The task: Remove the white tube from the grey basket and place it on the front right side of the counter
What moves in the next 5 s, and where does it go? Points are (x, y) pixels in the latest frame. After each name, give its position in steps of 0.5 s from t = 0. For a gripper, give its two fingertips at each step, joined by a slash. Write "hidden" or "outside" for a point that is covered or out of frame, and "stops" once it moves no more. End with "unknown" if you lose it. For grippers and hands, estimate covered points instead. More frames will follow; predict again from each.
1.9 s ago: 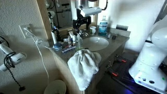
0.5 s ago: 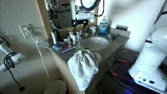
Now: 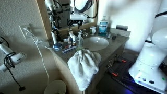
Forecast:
white tube: (71, 34) (71, 34) (71, 34) (71, 34) (71, 34) (72, 34) (72, 33) (72, 32) (73, 30) (76, 27) (86, 25)
gripper: (78, 29)/(70, 29) (76, 32)/(69, 33) (75, 32)/(68, 33) (75, 32)/(69, 34) (74, 34)/(68, 35) (73, 34)/(70, 35) (71, 34)/(71, 34) (71, 30)/(71, 30) (71, 30)/(71, 30) (75, 26)/(74, 26) (86, 23)/(86, 23)

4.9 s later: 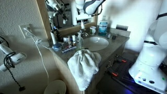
white tube: (83, 25) (93, 24) (104, 24) (112, 25) (117, 28) (118, 30) (116, 31) (115, 34) (115, 36) (114, 37) (114, 38)
gripper: (83, 24)/(82, 24) (95, 23)/(94, 23) (106, 22)/(105, 22) (116, 22)/(116, 22) (121, 25)/(120, 25) (122, 26)/(122, 26) (118, 28)/(118, 28) (118, 31)/(118, 31) (118, 32)/(118, 32) (117, 35)/(117, 35) (118, 36)/(117, 35)

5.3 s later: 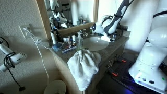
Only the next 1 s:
gripper: (119, 35)/(115, 35) (118, 34)/(112, 33) (117, 31)/(111, 30)

